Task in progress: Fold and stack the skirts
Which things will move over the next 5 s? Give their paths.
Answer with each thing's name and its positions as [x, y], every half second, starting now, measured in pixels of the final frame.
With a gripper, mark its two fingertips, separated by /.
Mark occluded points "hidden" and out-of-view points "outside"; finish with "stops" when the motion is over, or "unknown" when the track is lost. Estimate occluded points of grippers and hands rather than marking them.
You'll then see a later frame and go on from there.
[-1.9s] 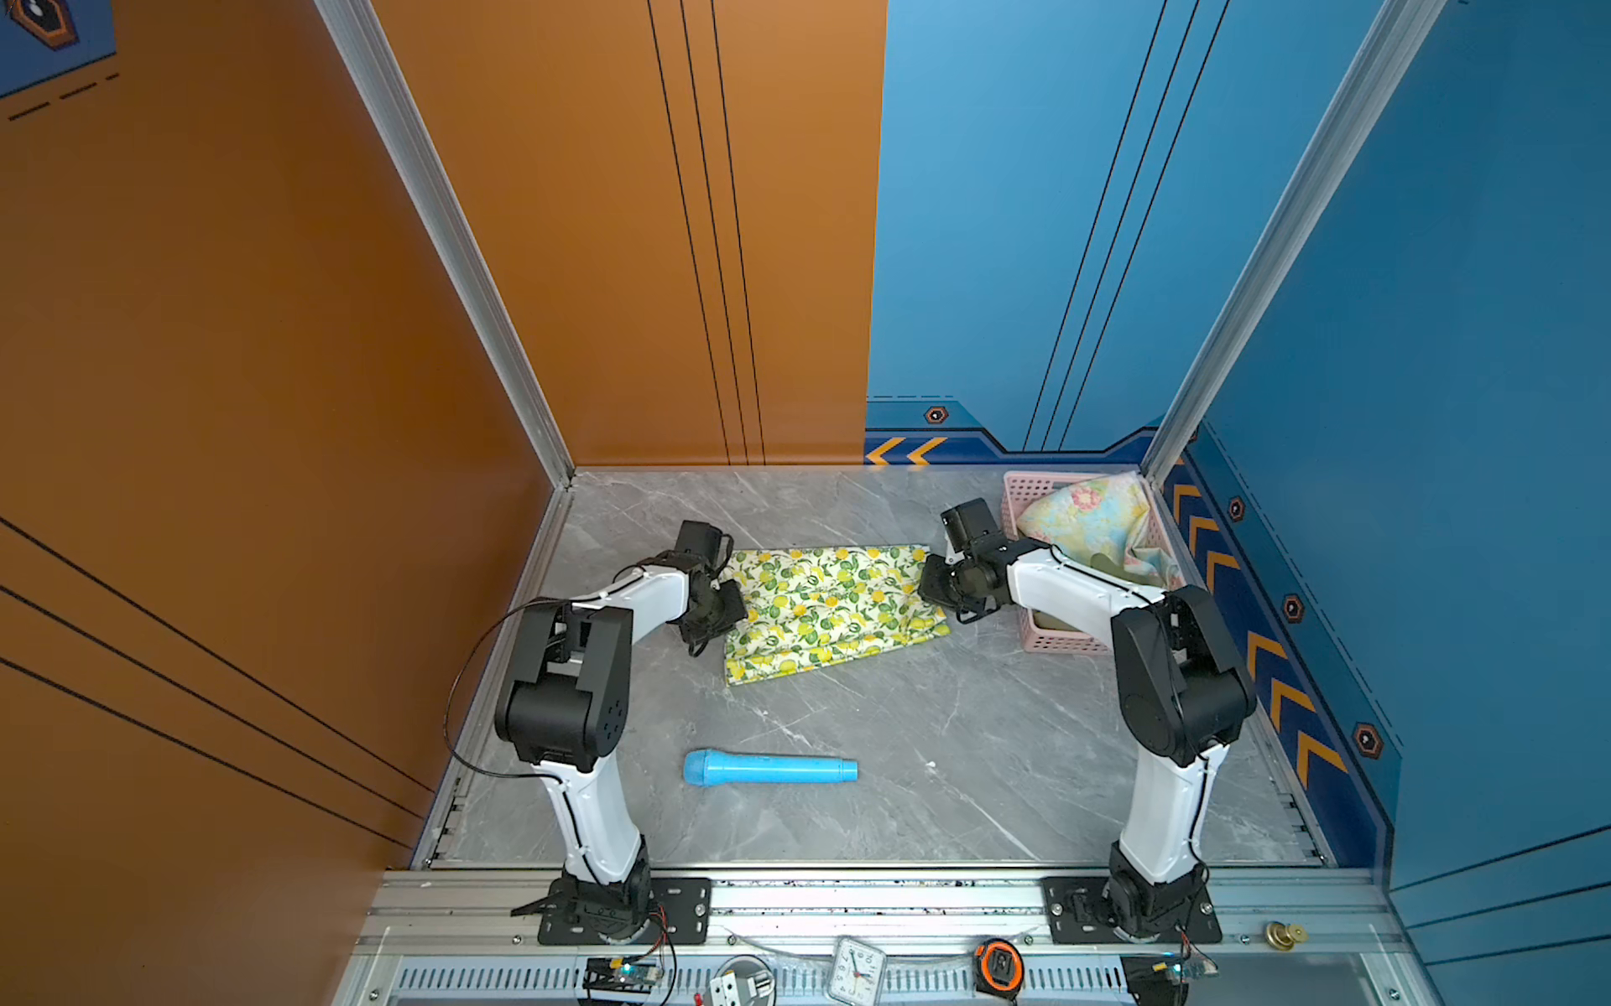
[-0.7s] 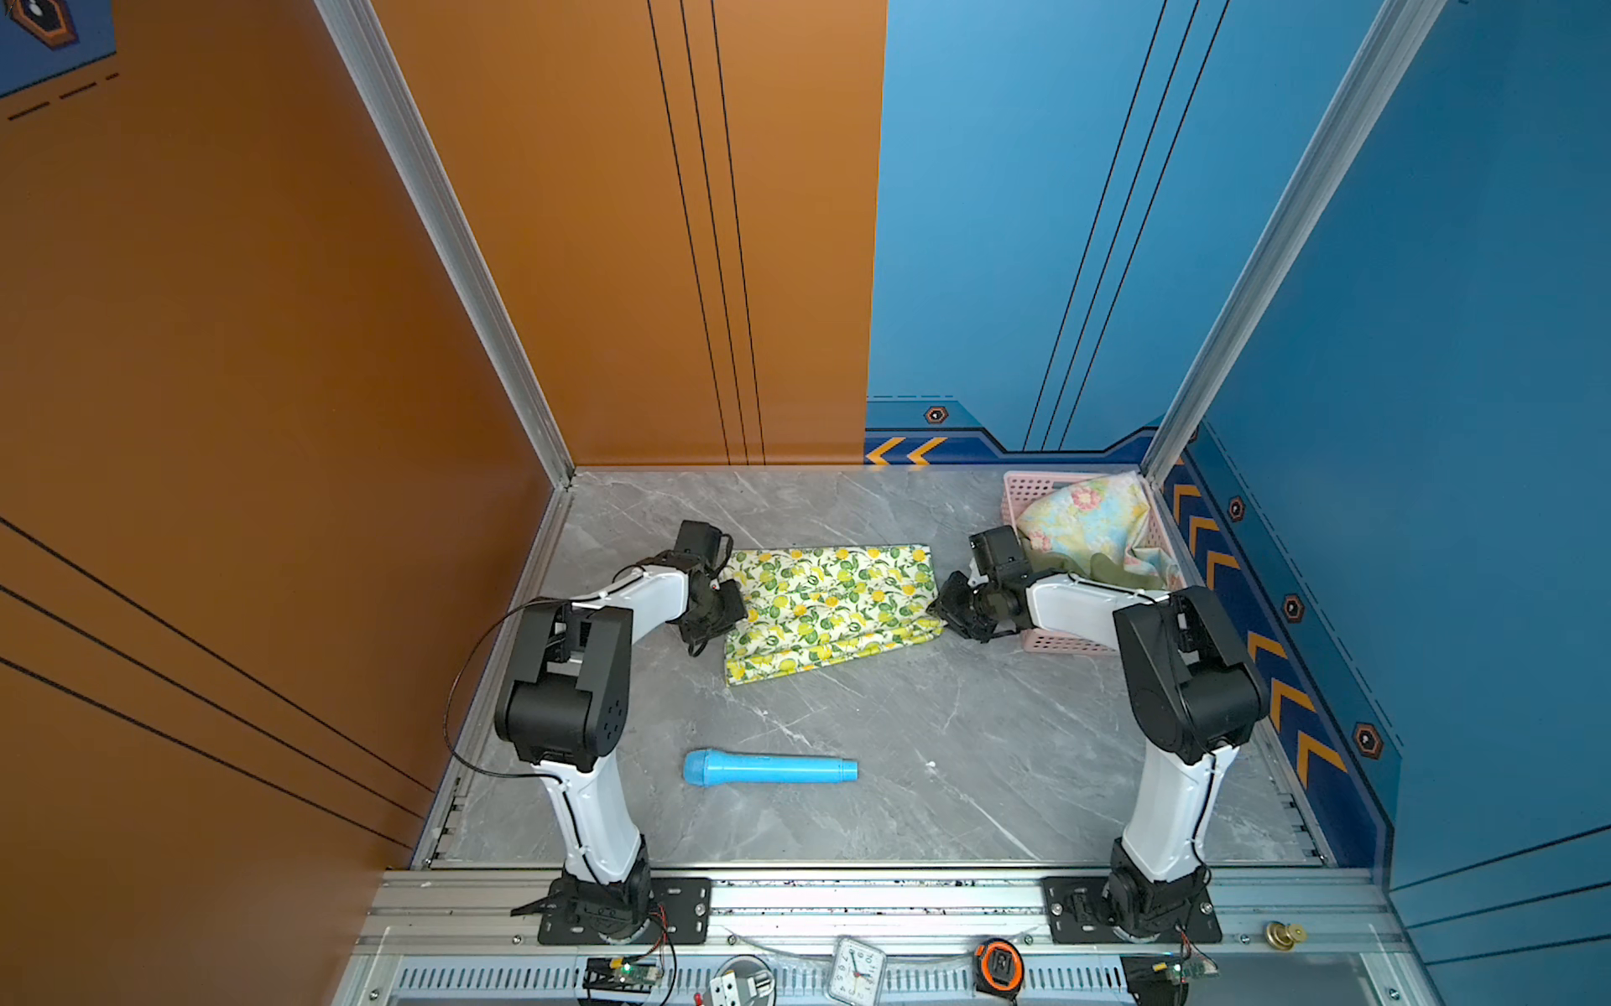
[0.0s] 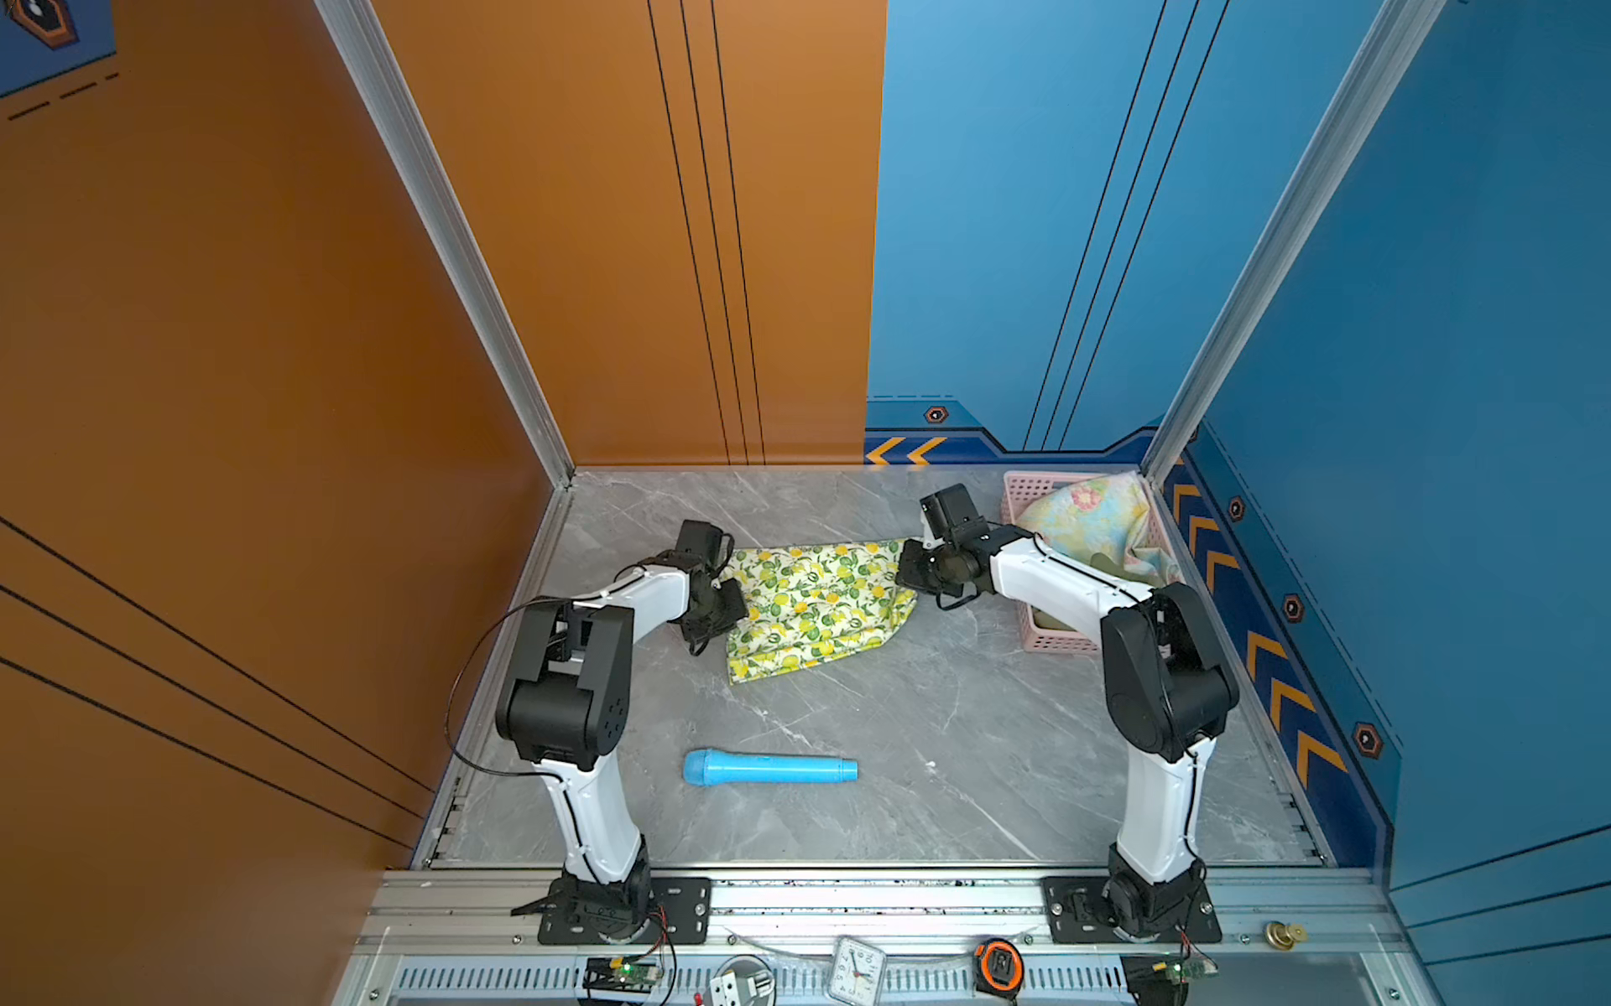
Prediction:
lemon print skirt: [818, 604] [790, 611] [793, 611] [822, 616] [845, 619] stops
robot's left gripper: [734, 625]/[734, 625] [738, 622]/[739, 622] [738, 622]/[739, 622] [779, 625]/[780, 624] [786, 629]/[787, 629] stops
robot's right gripper: [901, 576]/[903, 577] [804, 574]/[805, 574] [790, 593]/[822, 600] [851, 571]/[883, 577] [809, 611]/[842, 603] [808, 634]/[837, 624] [821, 628]/[831, 625] [828, 617]/[829, 617] [818, 610]/[819, 610] [796, 620]/[807, 622] [810, 588]/[838, 596]

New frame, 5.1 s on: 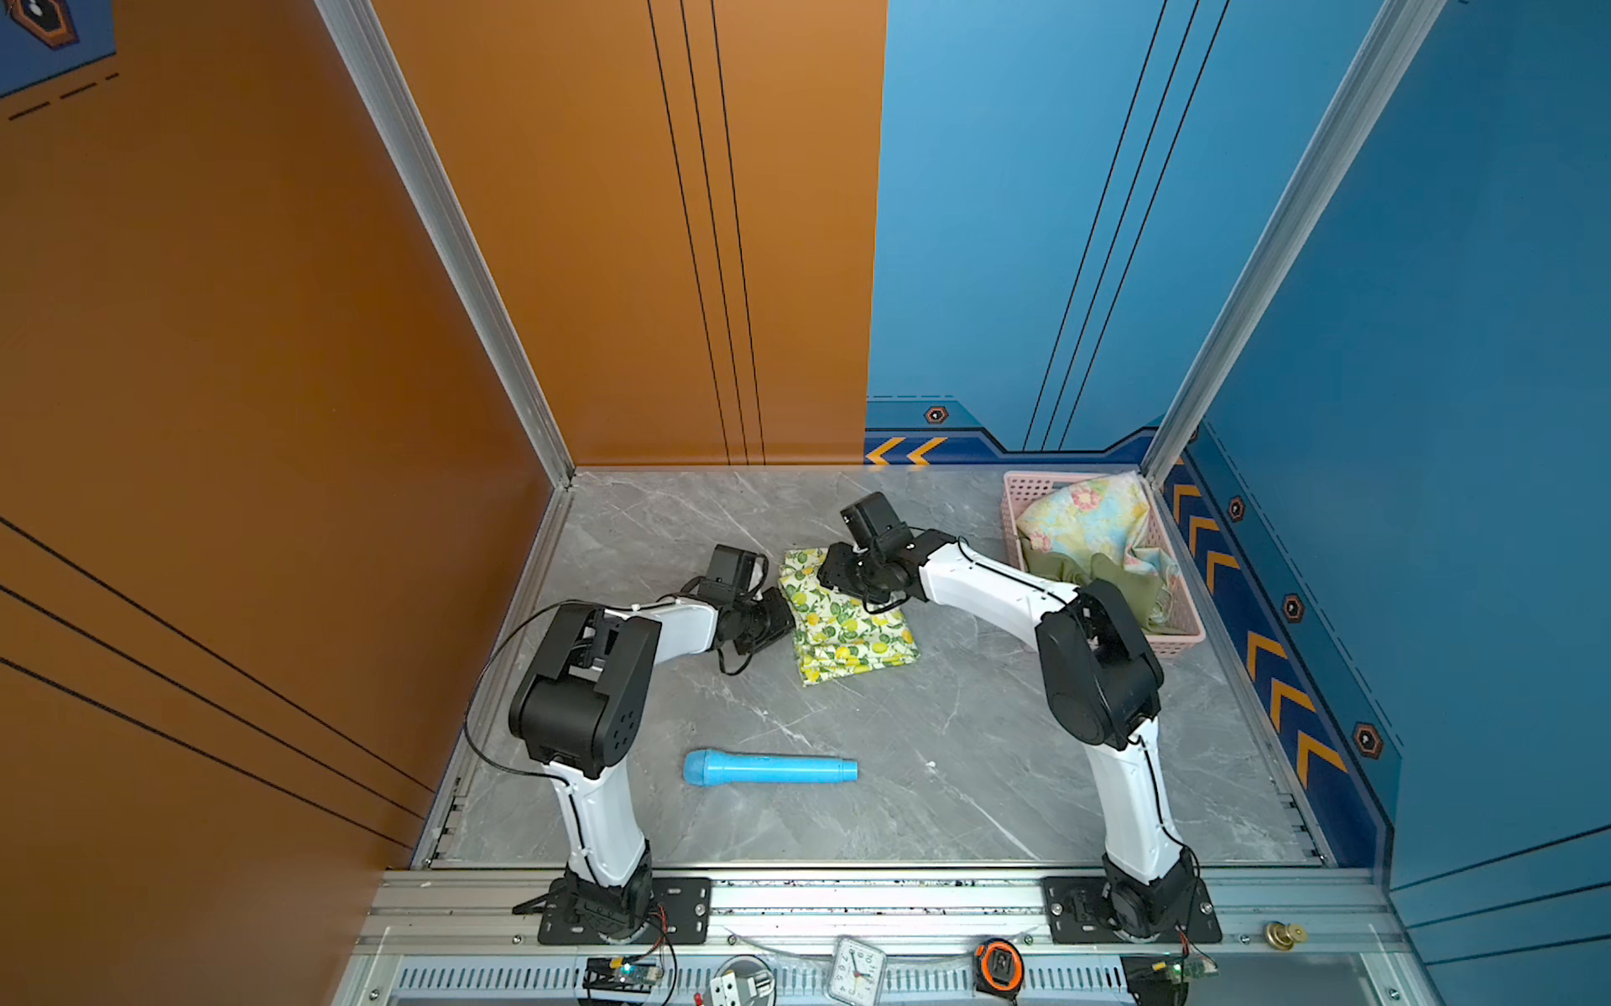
lemon print skirt: [848, 616] [848, 616] [848, 616] [826, 609] stops
robot's left gripper: [789, 627]/[795, 623] [777, 619]/[793, 611] [819, 612]/[833, 608] [792, 603]/[798, 601] [790, 602]/[792, 601] [781, 597]/[793, 590] [794, 597]/[801, 594] stops
robot's right gripper: [819, 574]/[847, 584] [863, 568]/[891, 578] [876, 585]/[904, 593] [863, 596]/[887, 599] [840, 594]/[860, 594] [830, 600]/[848, 601] [827, 598]/[844, 600] [835, 576]/[852, 580] [830, 564]/[847, 568] [841, 566]/[860, 569] [834, 629]/[852, 629]

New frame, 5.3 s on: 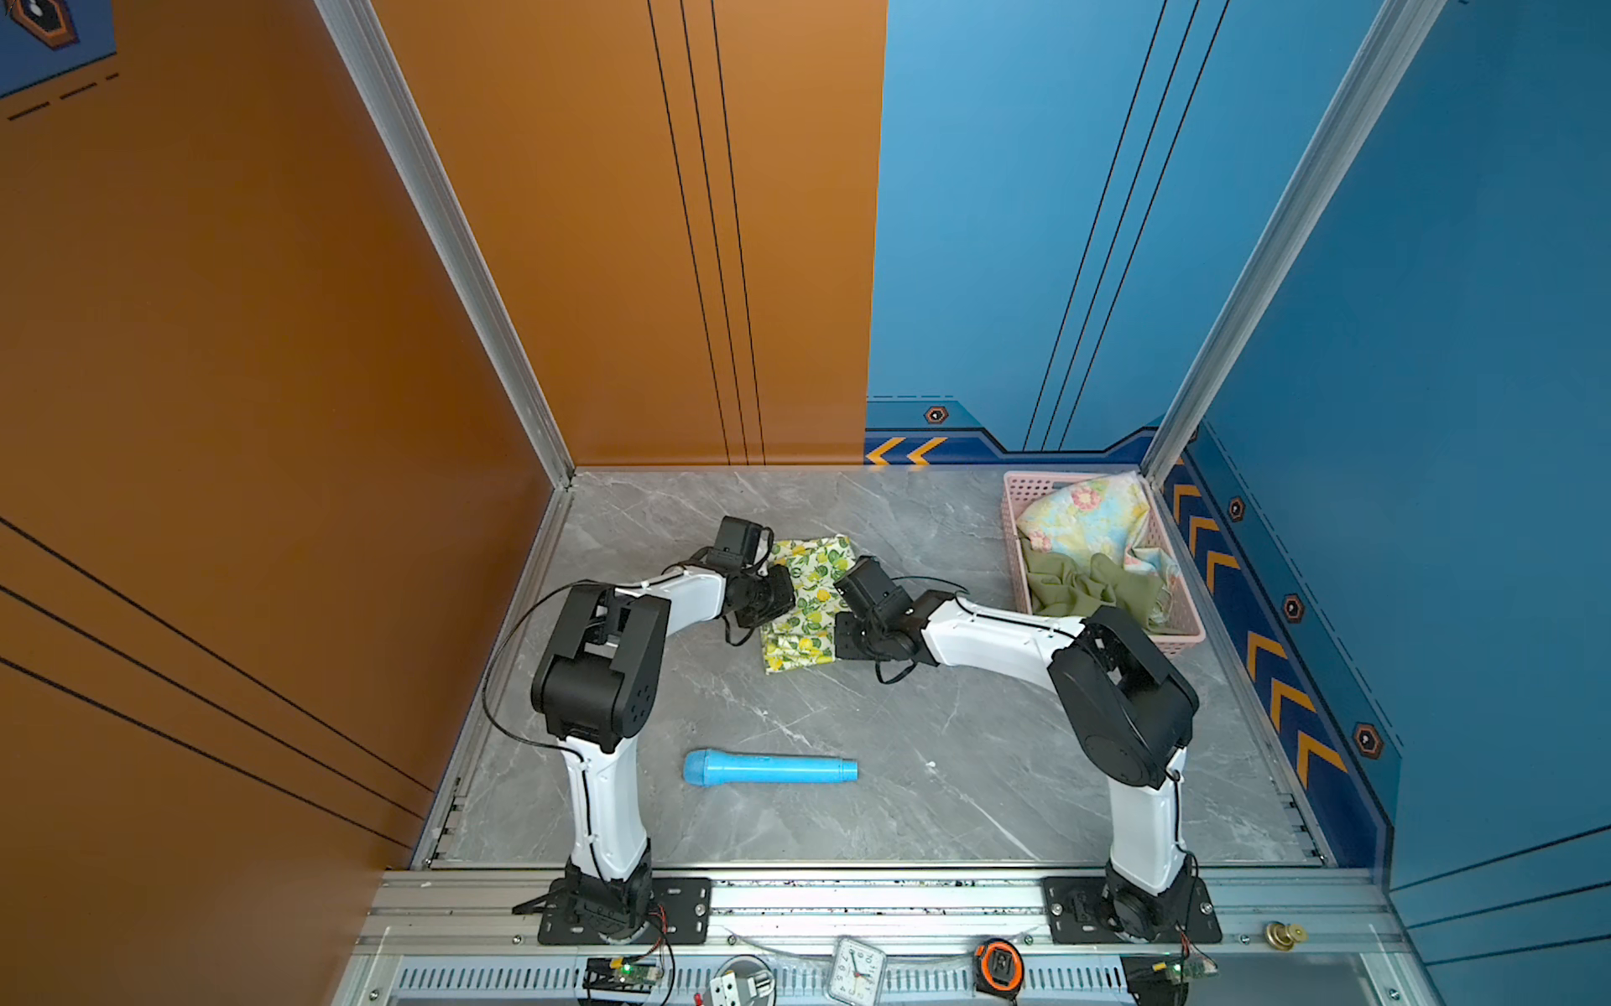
lemon print skirt: [815, 604] [815, 604] [815, 604] [815, 604] [814, 600] [796, 586] [719, 562] [667, 543] [653, 529] [640, 516] [634, 511]
robot's left gripper: [793, 603]/[793, 603] [767, 581]/[791, 567] [741, 609]/[770, 593] [755, 621]/[780, 608] [766, 619]/[786, 610] [772, 604]/[774, 603] [681, 585]/[683, 582] [621, 565]/[621, 562] [632, 531]/[632, 528] [640, 544]/[640, 498] [638, 532]/[660, 483]
robot's right gripper: [839, 640]/[856, 640] [842, 645]/[859, 645] [839, 609]/[864, 610] [851, 581]/[877, 587] [844, 593]/[864, 599] [831, 582]/[852, 589] [856, 560]/[886, 569] [858, 544]/[894, 549] [878, 536]/[914, 542] [898, 527]/[940, 537] [1015, 504]/[1069, 523]

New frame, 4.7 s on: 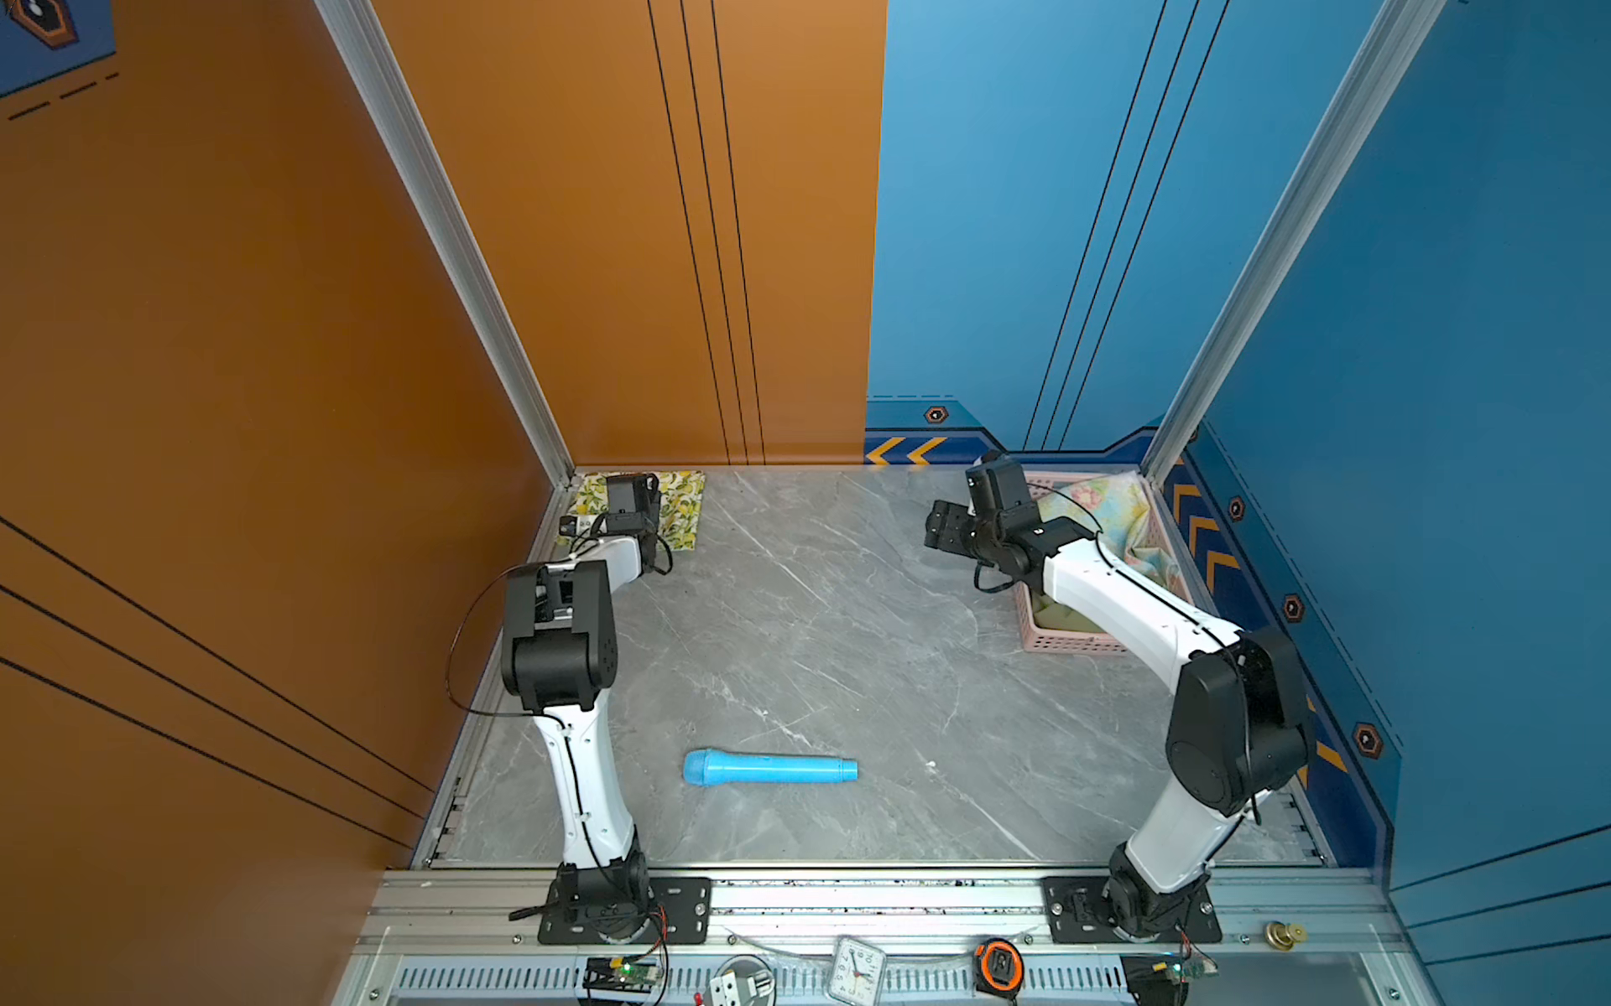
pastel floral skirt: [1090, 523] [1090, 523] [1090, 523] [1090, 523] [1090, 523] [1092, 521] [1102, 513] [1114, 494] [1073, 475] [954, 493] [886, 554]
robot's left gripper: [637, 548]/[641, 498] [662, 513]/[705, 476] [762, 522]/[819, 539] [783, 553]/[835, 580] [791, 556]/[843, 580] [788, 553]/[842, 575] [771, 545]/[823, 557] [751, 540]/[802, 545] [742, 537]/[790, 539] [710, 535]/[759, 529] [687, 530]/[735, 519]
robot's right gripper: [930, 522]/[978, 533] [1059, 512]/[1110, 534] [1109, 522]/[1155, 548] [1115, 512]/[1155, 534] [1105, 526]/[1131, 540] [1120, 527]/[1121, 527] [1168, 441]/[1169, 442] [1155, 386]/[1156, 387] [1099, 336]/[1100, 336] [919, 363]/[920, 363] [933, 409]/[941, 409]

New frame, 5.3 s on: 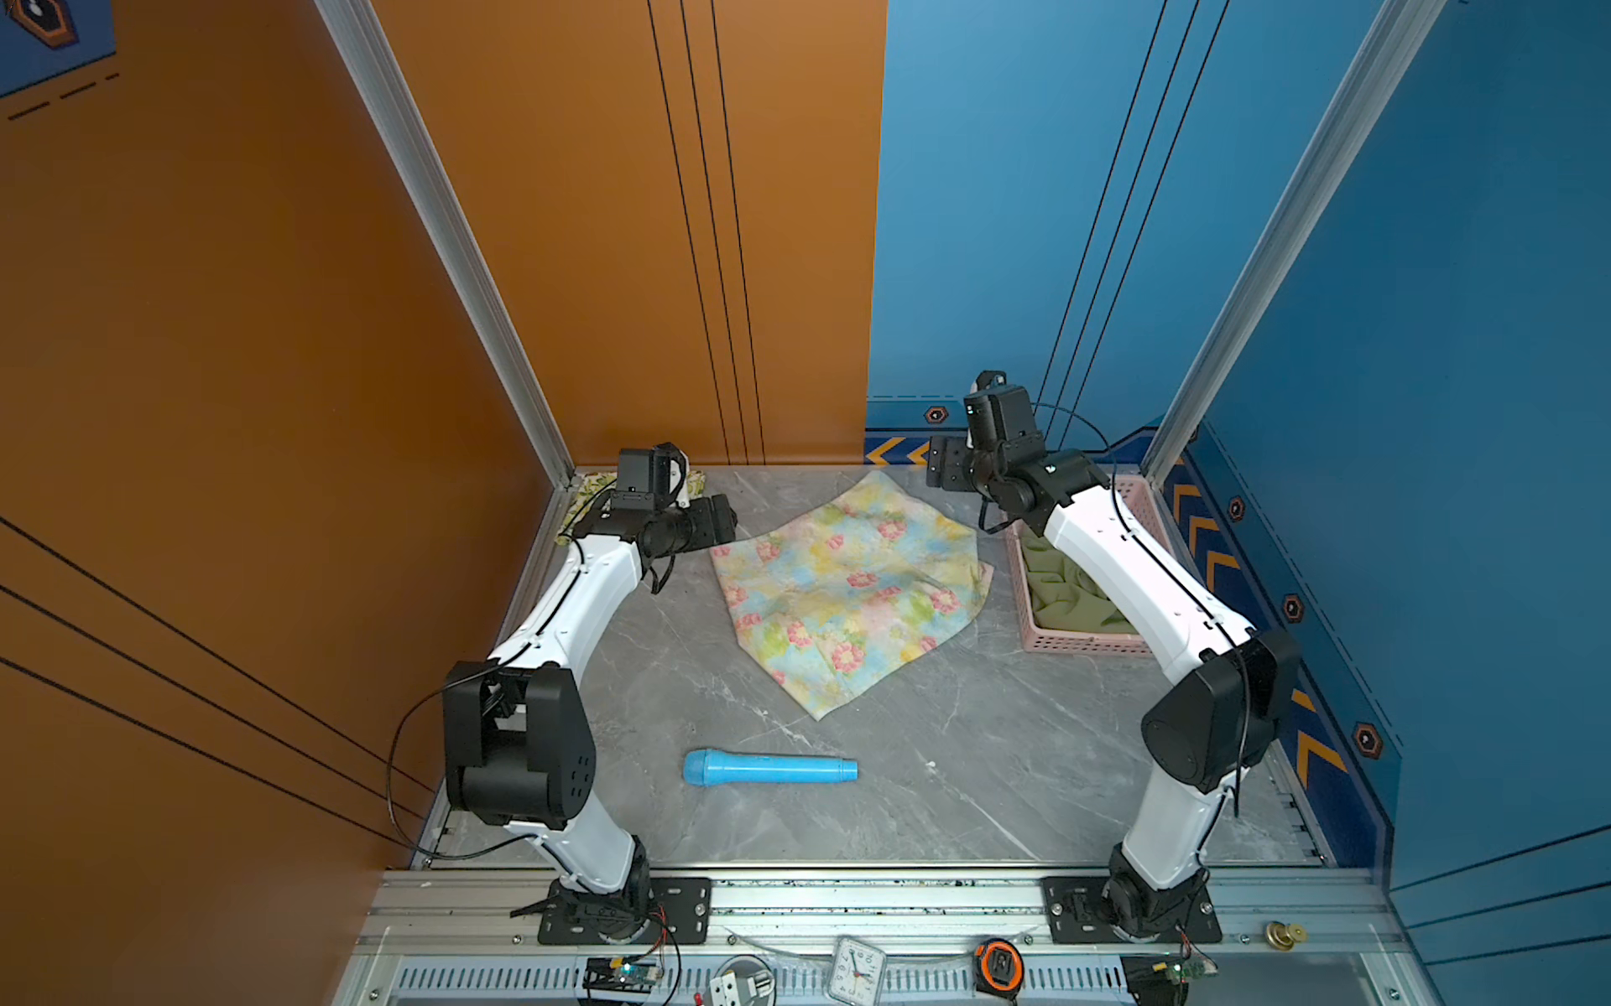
pastel floral skirt: [848, 591] [848, 591] [848, 591] [848, 591] [885, 567] [917, 554] [872, 604] [859, 624] [863, 621] [857, 617] [846, 610]
robot's left gripper: [686, 531]/[735, 519] [696, 554]/[744, 544] [703, 564]/[754, 558] [703, 565]/[754, 559] [704, 565]/[754, 559] [690, 557]/[741, 548] [625, 552]/[676, 531] [723, 547]/[774, 556] [798, 593]/[832, 625] [798, 563]/[803, 566] [736, 545]/[737, 545]
robot's right gripper: [933, 455]/[991, 458] [891, 535]/[944, 531] [922, 542]/[970, 545] [938, 548]/[975, 552] [947, 495]/[949, 495] [869, 375]/[870, 374] [763, 580]/[807, 535] [895, 530]/[949, 529] [932, 559]/[984, 569] [913, 568]/[966, 573] [884, 585]/[934, 585]

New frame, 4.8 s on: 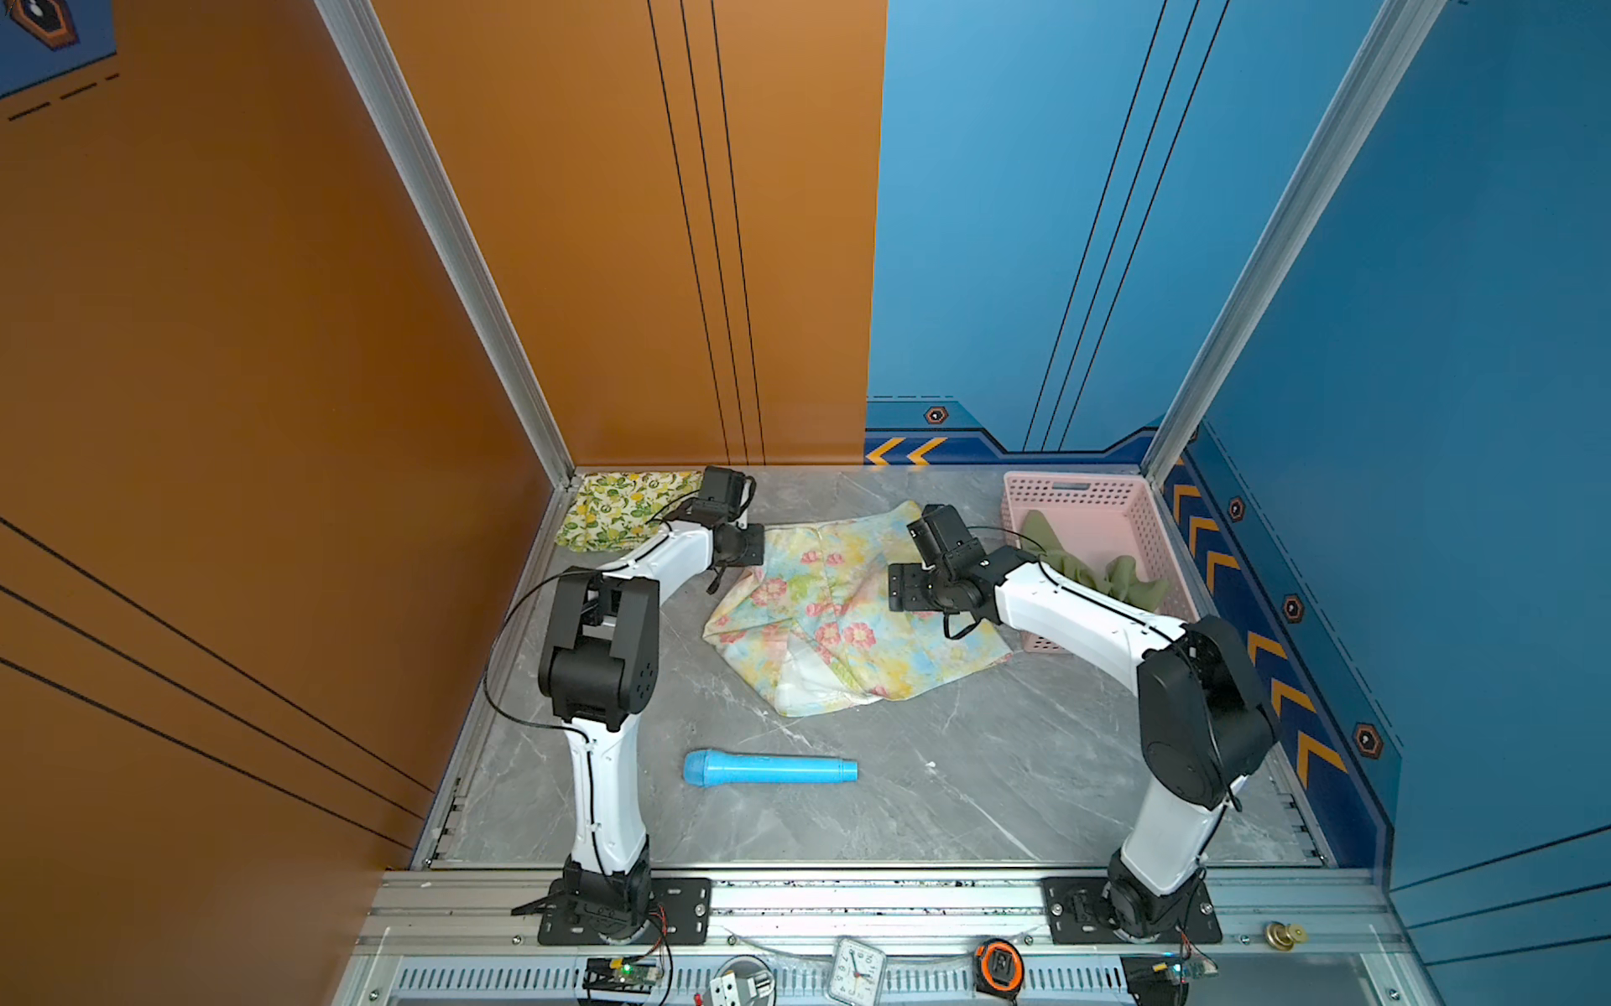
pastel floral skirt: [848, 611] [843, 609] [833, 578] [831, 578] [831, 578] [831, 578] [831, 577] [836, 579] [848, 587] [853, 607] [853, 611]
robot's left gripper: [749, 549]/[750, 549] [733, 540]/[733, 540] [723, 526]/[723, 525] [709, 563]/[719, 558] [658, 589]/[700, 570] [648, 590]/[693, 570] [651, 591]/[696, 571] [654, 598]/[694, 577] [673, 615]/[709, 595] [696, 630]/[724, 617] [704, 640]/[720, 634]
robot's right gripper: [892, 588]/[944, 588] [876, 582]/[917, 584] [881, 547]/[902, 549] [895, 506]/[925, 513] [824, 574]/[859, 572] [784, 638]/[817, 636] [781, 633]/[783, 633] [815, 611]/[815, 611] [882, 663]/[883, 662] [896, 667]/[918, 665] [908, 678]/[936, 676]

